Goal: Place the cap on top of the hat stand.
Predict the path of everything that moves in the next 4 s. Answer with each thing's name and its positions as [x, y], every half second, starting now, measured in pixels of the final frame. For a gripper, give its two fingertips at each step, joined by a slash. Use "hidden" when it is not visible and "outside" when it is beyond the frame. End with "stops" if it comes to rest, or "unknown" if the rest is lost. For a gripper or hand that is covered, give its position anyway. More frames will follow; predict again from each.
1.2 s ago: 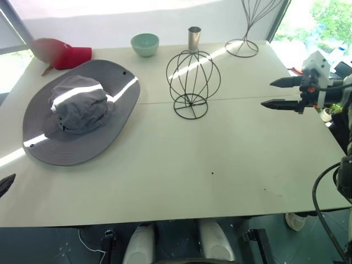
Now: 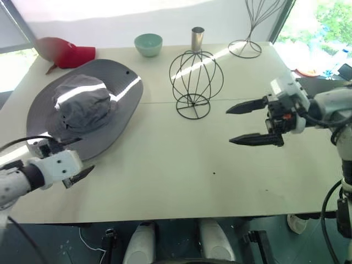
gray wide-brimmed hat: [85, 109] [88, 107] [90, 105] [108, 93] [152, 71] [196, 49] [207, 77] [204, 90] [203, 93]
left gripper: [83, 139]/[95, 166] [89, 127]/[98, 147] [95, 120]/[100, 132] [111, 111]/[112, 114] [139, 85]/[139, 88] [168, 59]/[166, 62] [175, 86]/[173, 89] [174, 101]/[172, 104] [172, 106]/[167, 115]
right gripper: [225, 112]/[229, 140] [225, 110]/[227, 140] [225, 107]/[225, 138] [237, 100]/[234, 129] [267, 83]/[257, 111] [296, 67]/[280, 93] [302, 66]/[284, 90] [301, 75]/[283, 97] [299, 79]/[281, 100]

